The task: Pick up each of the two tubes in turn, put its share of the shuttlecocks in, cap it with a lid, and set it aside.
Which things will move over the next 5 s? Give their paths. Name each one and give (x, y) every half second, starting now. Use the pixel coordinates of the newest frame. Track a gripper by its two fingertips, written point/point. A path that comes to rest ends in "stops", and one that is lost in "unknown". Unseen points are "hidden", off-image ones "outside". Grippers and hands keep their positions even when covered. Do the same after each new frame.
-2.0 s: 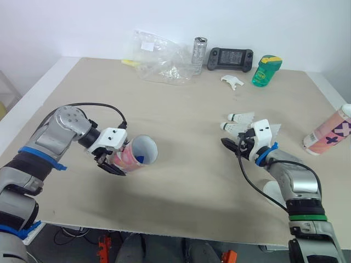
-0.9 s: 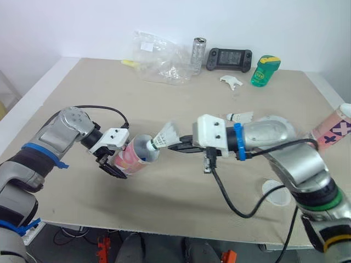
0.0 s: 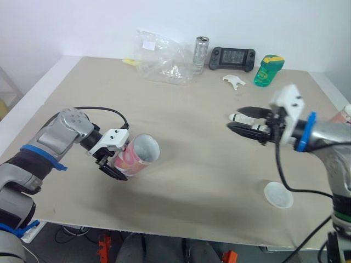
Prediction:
white shuttlecock: (265, 129) (265, 129) (263, 116) (262, 102) (244, 100) (164, 142) (146, 149) (143, 151) stops
white shuttlecock: (241, 118) (241, 118) (241, 118) (241, 118) (241, 118) (241, 118) hidden hidden hidden (238, 114) (218, 108)
right gripper: (227, 125)/(236, 110) (275, 141)/(290, 136) (268, 127)/(279, 123) (261, 114)/(268, 110) (240, 111)/(245, 108) (168, 152)/(171, 146) (177, 150)/(178, 130) (197, 141)/(202, 123) (219, 131)/(229, 118) (233, 119)/(239, 115) (216, 117)/(221, 114)

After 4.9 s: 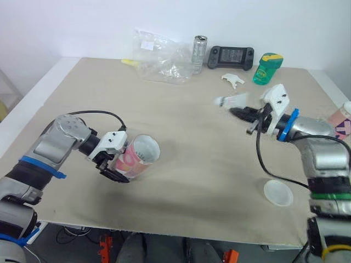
pink shuttlecock tube: (136, 157) (138, 158) (138, 158) (138, 158) (140, 159) (140, 159) (138, 159) (139, 156) (144, 153) (165, 147) (180, 151)
white shuttlecock: (232, 102) (161, 134) (152, 148) (147, 151) (151, 152) hidden hidden hidden (154, 144) (170, 137) (183, 140)
left gripper: (129, 182)/(136, 155) (131, 182)/(137, 156) (130, 183)/(137, 156) (131, 183)/(137, 156) (131, 183)/(137, 156) (131, 183)/(137, 156) (130, 183)/(136, 156) (133, 181)/(139, 154) (140, 178)/(145, 153) (166, 173)/(167, 149) (184, 177)/(184, 154)
right gripper: (229, 110)/(234, 108) (163, 145)/(167, 139) (162, 165)/(155, 141) (170, 145)/(167, 118) (156, 154)/(153, 147) (147, 155)/(146, 151) (138, 158)/(137, 154) (151, 150)/(150, 147) (179, 136)/(178, 132) (240, 151)/(239, 137) (272, 177)/(269, 157)

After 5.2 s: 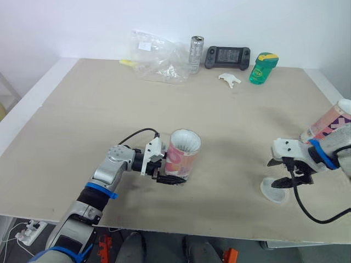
round white plastic lid: (275, 190) (259, 174) (230, 151) (194, 136) (186, 140) (186, 144) (184, 146) (179, 145) (178, 145) stops
left gripper: (186, 181)/(185, 158) (185, 181)/(184, 159) (183, 182)/(183, 159) (183, 182)/(183, 159) (183, 182)/(183, 159) (183, 182)/(184, 159) (183, 182)/(183, 159) (182, 182)/(182, 159) (180, 182)/(180, 159) (179, 182)/(179, 159) (176, 183)/(177, 159)
right gripper: (270, 185)/(267, 165) (254, 167)/(253, 155) (226, 140)/(226, 136) (187, 125)/(186, 121) (178, 128)/(177, 124) (178, 134)/(176, 130) (178, 141)/(172, 129) (178, 145)/(167, 126) (176, 147)/(169, 134) (174, 149)/(171, 143) (186, 160)/(186, 149)

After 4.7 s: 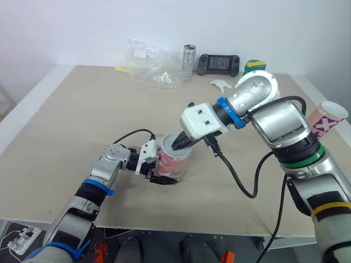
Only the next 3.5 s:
pink shuttlecock tube: (175, 157) (175, 157) (175, 157) (177, 157) (176, 157) (174, 158) (230, 122) (293, 122)
round white plastic lid: (177, 145) (176, 145) (177, 144) (179, 144) (177, 144) (176, 144) (238, 105) (307, 105)
left gripper: (179, 182)/(179, 159) (174, 183)/(175, 159) (165, 183)/(167, 157) (147, 179)/(146, 152) (146, 181)/(144, 154) (145, 183)/(141, 154) (168, 159)/(163, 131) (198, 136)/(189, 111)
right gripper: (173, 150)/(172, 146) (194, 167)/(196, 151) (206, 182)/(211, 156) (185, 184)/(191, 159) (175, 179)/(181, 158) (167, 175)/(173, 157) (215, 137)/(228, 124) (274, 132)/(290, 122)

